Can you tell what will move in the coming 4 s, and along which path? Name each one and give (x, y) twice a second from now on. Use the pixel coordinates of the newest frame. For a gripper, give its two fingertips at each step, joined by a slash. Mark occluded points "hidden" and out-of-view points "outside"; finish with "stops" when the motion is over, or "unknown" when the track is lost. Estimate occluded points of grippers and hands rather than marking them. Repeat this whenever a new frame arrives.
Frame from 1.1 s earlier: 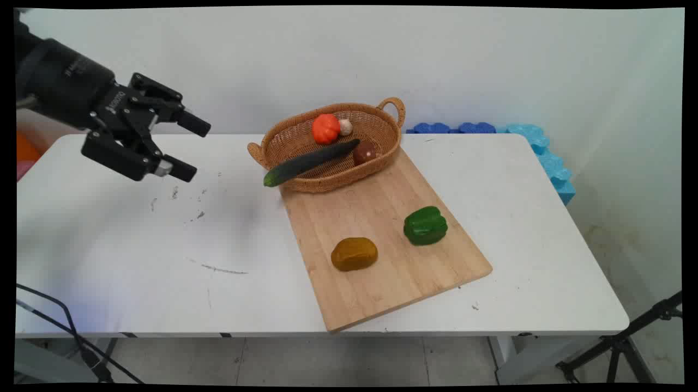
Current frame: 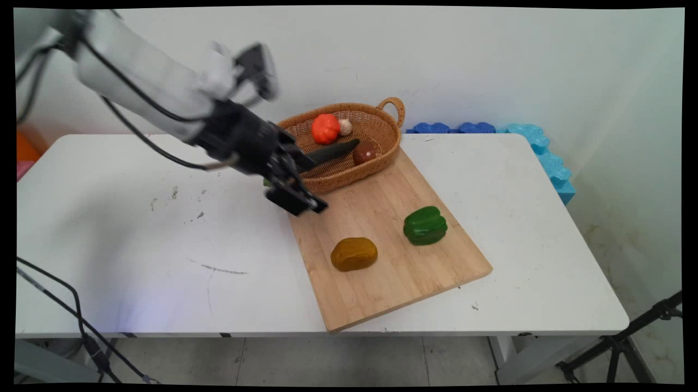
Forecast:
yellow-brown potato: (354, 254) (354, 254) (354, 254) (355, 254) (358, 255) (359, 224) (356, 177) (346, 144) (346, 147)
black robot gripper: (324, 208)/(312, 164) (345, 237)/(345, 218) (355, 255)/(355, 239) (358, 267)/(354, 244) (361, 263)/(356, 243) (363, 230)/(359, 212) (363, 179)/(358, 164) (355, 141)/(350, 131) (354, 145)/(349, 134)

